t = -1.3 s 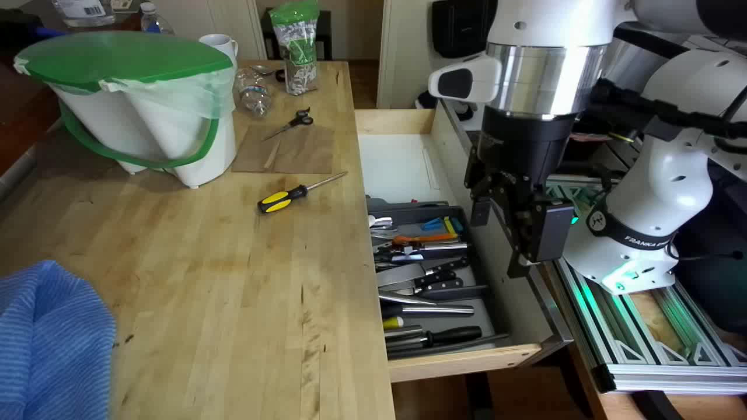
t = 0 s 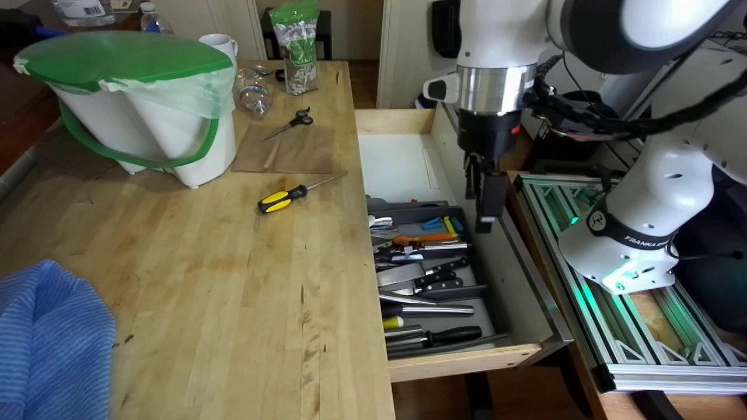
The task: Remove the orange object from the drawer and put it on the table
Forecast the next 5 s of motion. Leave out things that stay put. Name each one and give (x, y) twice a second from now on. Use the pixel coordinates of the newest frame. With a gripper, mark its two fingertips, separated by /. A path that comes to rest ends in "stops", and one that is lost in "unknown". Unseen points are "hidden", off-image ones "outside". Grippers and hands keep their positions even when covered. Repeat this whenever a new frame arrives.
gripper: (471, 199)/(482, 230) (465, 166)/(466, 191) (461, 167)/(463, 193) (437, 181)/(439, 208) (429, 195)/(436, 222) (422, 194)/(430, 220) (413, 201)/(419, 224) (413, 223)/(418, 236) (411, 228)/(416, 241) (409, 237)/(411, 240) (406, 229)/(407, 233)

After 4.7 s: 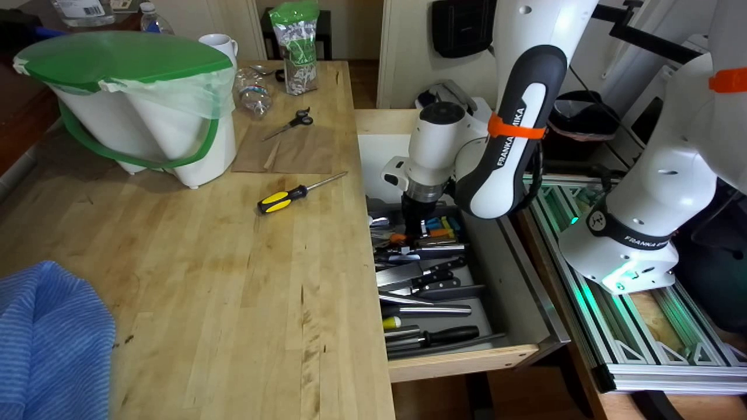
orange plastic utensil: (421, 234) (427, 225) (421, 188) (413, 150) (406, 112) (374, 127) (342, 143) (309, 165) (285, 198) (280, 217) (278, 216)
gripper: (408, 236)/(409, 239) (413, 225)/(414, 228) (418, 210)/(420, 213) (436, 180)/(440, 182) (390, 112)/(391, 115) (365, 114)/(367, 118) (341, 117)/(342, 122) (292, 167)/(294, 172) (269, 192)/(271, 198) (267, 215)/(269, 220) (259, 207)/(267, 225)

